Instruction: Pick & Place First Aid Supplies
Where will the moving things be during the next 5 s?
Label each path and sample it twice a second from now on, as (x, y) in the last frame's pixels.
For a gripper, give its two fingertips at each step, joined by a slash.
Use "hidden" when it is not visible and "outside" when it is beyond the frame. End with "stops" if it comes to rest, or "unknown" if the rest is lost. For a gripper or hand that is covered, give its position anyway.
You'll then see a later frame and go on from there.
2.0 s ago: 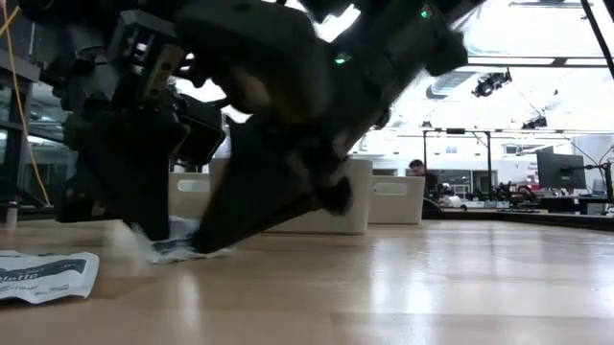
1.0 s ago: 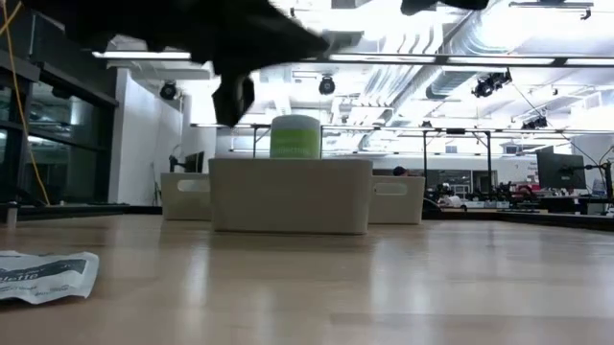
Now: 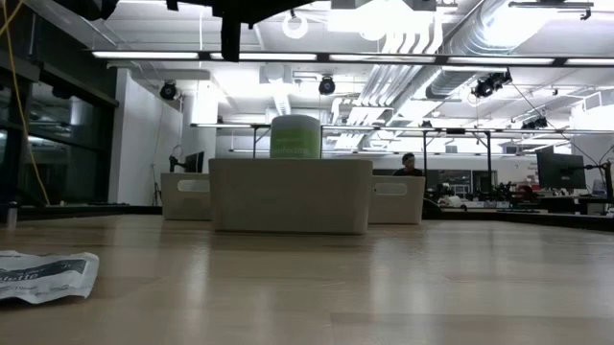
small white wipe packet: hidden hidden hidden hidden (387, 77) (392, 141) (386, 166) (391, 188) hidden hidden hidden
robot's left gripper: outside outside outside (312, 2)/outside (280, 9)/outside (273, 29)/outside (269, 32)/outside (268, 35)/outside (203, 114)/(224, 78) outside/(19, 123) outside
robot's right gripper: outside outside outside outside (394, 71)/(394, 71) (392, 140)/(392, 140) (385, 160)/(385, 160) (384, 165)/(388, 171) (385, 117)/(389, 130) (396, 61)/(398, 77) (393, 47)/(395, 66)

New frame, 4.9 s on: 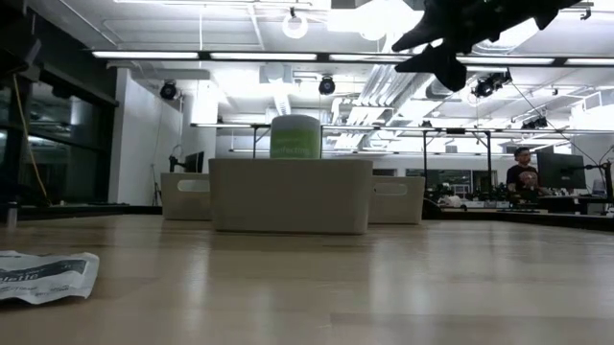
robot's left gripper: outside outside outside outside outside outside outside outside outside outside (283, 9)/(283, 9)
robot's right gripper: (393, 50)/(395, 68) (395, 35)/(397, 56) (398, 27)/(399, 50) (401, 21)/(402, 46) (403, 18)/(405, 43) (409, 8)/(410, 35) outside/(415, 28) outside/(415, 22) outside outside outside

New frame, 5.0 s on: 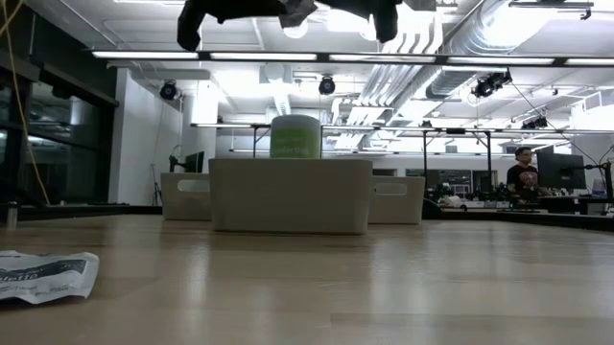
small white wipe packet: (297, 10) (300, 6) (300, 6) (338, 47) (387, 110) (382, 147) (380, 169) hidden hidden hidden hidden
robot's left gripper: (283, 9)/(283, 9) (286, 4)/(286, 4) (286, 3)/(286, 3) (248, 16)/outside (232, 11)/outside (226, 80)/(240, 63) (221, 94)/(229, 81) (182, 113)/(185, 94) (115, 139)/(109, 110) outside/(13, 155) outside/(30, 159)
robot's right gripper: outside outside/(303, 13) outside (345, 42)/(345, 42) (389, 110)/(389, 110) (380, 159)/(380, 159) (379, 171)/(383, 173) (377, 126)/(384, 133) (378, 73)/(382, 83) (386, 53)/(386, 67) outside

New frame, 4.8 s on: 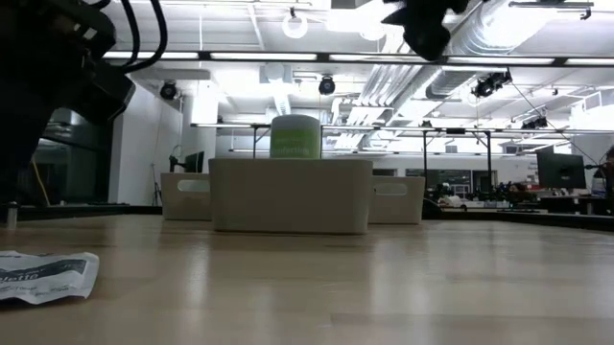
white and navy towelette packet: (44, 277) (44, 277) (44, 277) (44, 277) (42, 276) (39, 271) (39, 258) (45, 246) (41, 242) (44, 250) (82, 207)
robot's left gripper: outside/(10, 170) (44, 169)/(75, 121) outside outside outside outside outside/(30, 145) (1, 273)/(67, 209) (44, 260)/(92, 212) (43, 256)/(45, 254) (95, 193)/(95, 193)
robot's right gripper: (386, 6)/(382, 24) outside (144, 45)/(144, 45) (31, 172)/(31, 172) (105, 267)/(105, 267) (112, 272)/(112, 272) (120, 254)/(120, 254) (114, 243)/(114, 243) (107, 244)/(107, 244) (100, 243)/(100, 243) (198, 56)/(198, 56)

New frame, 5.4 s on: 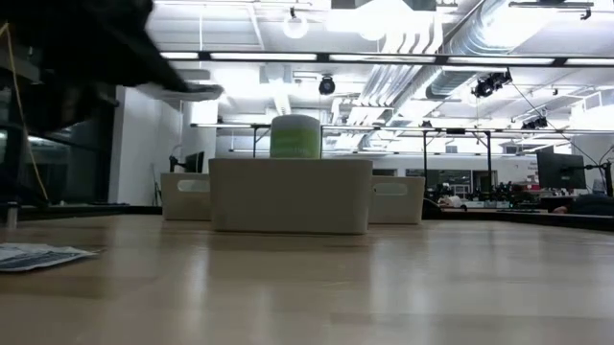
white and navy towelette packet: (179, 90) (292, 66) (334, 78) (369, 108) (390, 144) (382, 162) hidden hidden hidden hidden hidden
robot's left gripper: (181, 97)/(181, 96) (294, 69)/(294, 69) (327, 73)/(327, 73) (366, 103)/(366, 103) (382, 143)/(382, 143) (372, 157)/(373, 156) (369, 158)/(382, 148) (358, 114)/(371, 104) (336, 88)/(348, 72) (205, 92)/(209, 66) (63, 111)/(53, 75)
robot's right gripper: outside (400, 27)/(400, 27) (413, 73)/(413, 73) (440, 90)/(440, 90) (446, 95)/(446, 95) (447, 96)/(447, 96) (447, 95)/(447, 95) (426, 69)/(426, 69) (385, 41)/(385, 41) (340, 15)/(340, 15) outside

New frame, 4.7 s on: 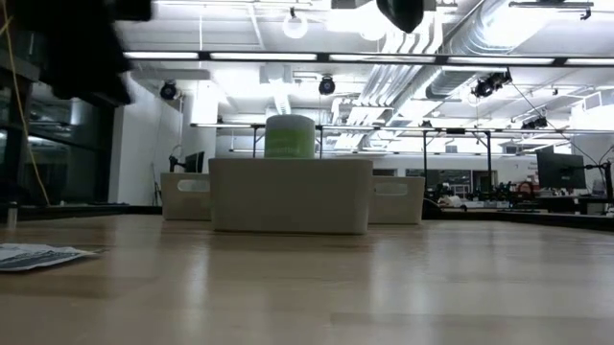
robot's left gripper: (135, 101)/(134, 70) (30, 119)/(14, 78) (7, 177)/outside outside outside outside outside outside outside outside outside

